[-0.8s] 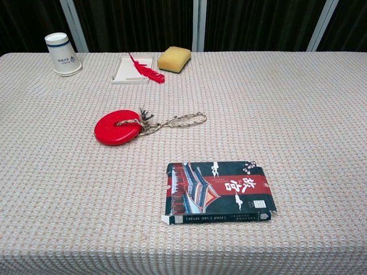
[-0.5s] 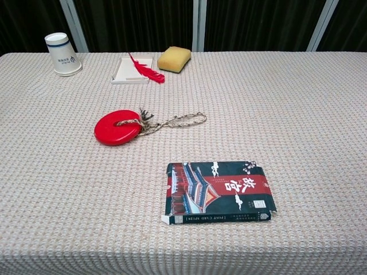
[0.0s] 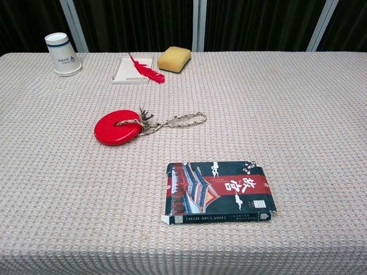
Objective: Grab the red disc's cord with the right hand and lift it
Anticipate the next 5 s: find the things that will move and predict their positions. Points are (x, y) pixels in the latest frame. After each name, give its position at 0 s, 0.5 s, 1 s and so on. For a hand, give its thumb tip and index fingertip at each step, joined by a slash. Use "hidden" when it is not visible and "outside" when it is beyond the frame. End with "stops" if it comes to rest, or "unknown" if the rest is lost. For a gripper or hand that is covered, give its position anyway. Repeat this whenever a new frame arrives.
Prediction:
red disc with cord: (127, 126) (127, 126) (127, 126) (127, 126) (127, 126) (127, 126) (127, 126) (128, 126) (130, 124) (176, 116) (256, 104)
robot hand: outside (252, 119)/(212, 62) (205, 130)/(171, 85) (189, 129)/(164, 96) (183, 128)/(168, 109) (184, 127)/(178, 119) (186, 124)/(184, 120) (190, 120)/(189, 117) (204, 110)/(204, 107) outside outside

